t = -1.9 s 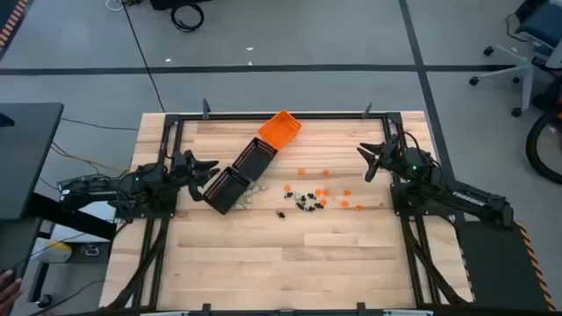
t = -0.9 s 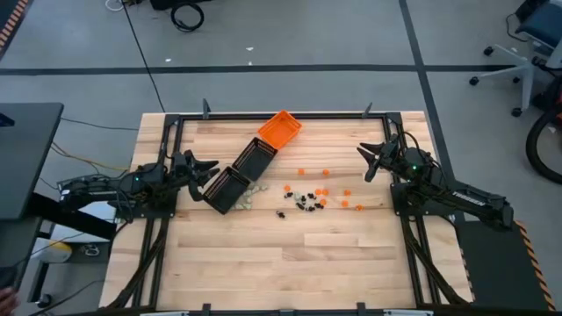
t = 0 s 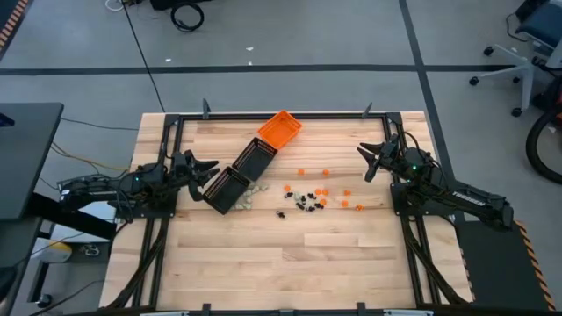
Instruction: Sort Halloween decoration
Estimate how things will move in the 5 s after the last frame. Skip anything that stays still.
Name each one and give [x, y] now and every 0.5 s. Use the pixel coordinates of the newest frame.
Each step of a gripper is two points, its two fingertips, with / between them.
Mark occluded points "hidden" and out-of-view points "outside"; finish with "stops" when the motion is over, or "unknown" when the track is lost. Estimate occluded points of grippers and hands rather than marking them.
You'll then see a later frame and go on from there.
robot's left gripper: [219, 165]/[220, 171] [219, 165]/[220, 171] [219, 165]/[220, 170] [217, 162]/[217, 167] [212, 156]/[213, 163] [205, 151]/[206, 158] [199, 143]/[197, 146] [196, 138]/[195, 141] [212, 146]/[212, 148] [217, 152]/[219, 156] [225, 164]/[227, 168]
robot's right gripper: [357, 148]/[360, 144] [357, 148]/[360, 144] [357, 148]/[360, 144] [357, 148]/[360, 144] [357, 148]/[360, 144] [359, 142]/[361, 139] [373, 127]/[373, 125] [380, 120]/[379, 120] [349, 129]/[350, 128] [322, 146]/[325, 145] [324, 160]/[328, 157]

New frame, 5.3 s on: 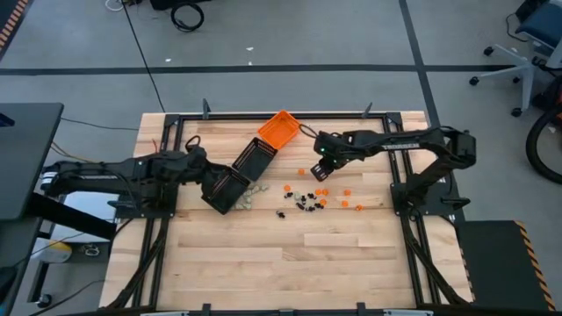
small orange pumpkin: hidden hidden hidden hidden hidden hidden hidden [279, 155] [282, 139] [280, 131] hidden
robot's right gripper: [322, 168]/[325, 165] [324, 173]/[331, 167] [323, 175]/[330, 169] [324, 177]/[329, 172] [323, 177]/[326, 173] [311, 176]/[314, 173] [287, 169]/[288, 166] [278, 159]/[280, 156] [281, 136]/[283, 133] stops

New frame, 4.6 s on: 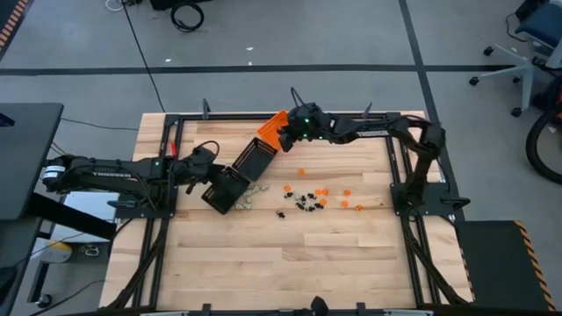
robot's right gripper: [278, 131]/[281, 128] [279, 133]/[282, 131] [281, 136]/[285, 133] [278, 137]/[284, 132] [281, 148]/[285, 142] [290, 164]/[294, 157] [297, 175]/[302, 167] [300, 178]/[305, 172] [304, 179]/[308, 173] [310, 179]/[314, 172] [312, 181]/[317, 172]

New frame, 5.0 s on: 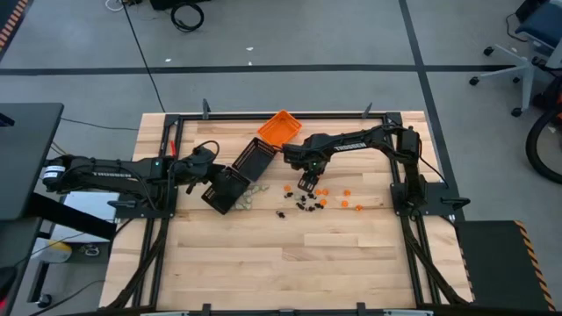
robot's right gripper: [312, 181]/[317, 172] [315, 186]/[319, 177] [315, 183]/[317, 179] [301, 176]/[303, 171] [278, 158]/[280, 154] [270, 139]/[274, 135] [275, 137]/[279, 133] [272, 142]/[276, 137] [273, 163]/[273, 155] [278, 182]/[278, 174] [283, 191]/[284, 183]

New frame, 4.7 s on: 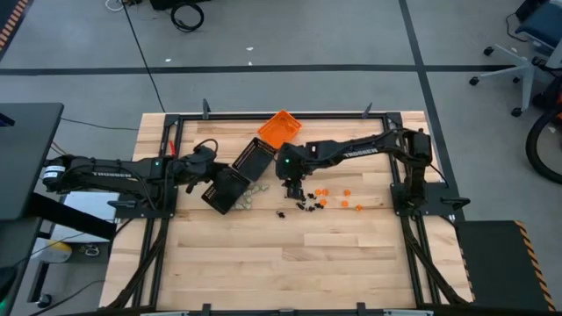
small orange pumpkin: [287, 188] hidden hidden hidden hidden hidden hidden [278, 140] stops
robot's left gripper: [230, 167]/[234, 170] [239, 168]/[242, 172] [244, 178]/[246, 183] [253, 192]/[254, 197] [253, 193]/[255, 198] [253, 193]/[255, 197] [254, 185]/[256, 189] stops
robot's right gripper: [283, 187]/[283, 179] [284, 190]/[284, 182] [286, 193]/[286, 185] [287, 193]/[288, 186] [285, 191]/[285, 184] [285, 189]/[285, 184] [276, 170]/[277, 164] [278, 141]/[280, 137] [278, 134]/[281, 129] [281, 136]/[284, 129] [308, 169]/[312, 162]

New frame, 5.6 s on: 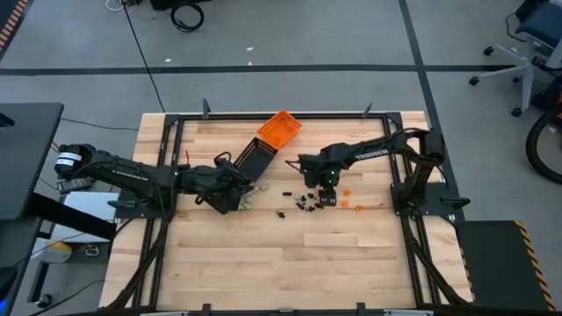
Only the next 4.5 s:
robot's right gripper: [325, 198]/[325, 187] [325, 194]/[325, 186] [325, 192]/[325, 187] [311, 181]/[311, 176] [296, 161]/[297, 156] [288, 147]/[290, 142] [285, 134]/[288, 130] [272, 127]/[275, 123] [274, 134]/[278, 131] [275, 136]/[281, 131]

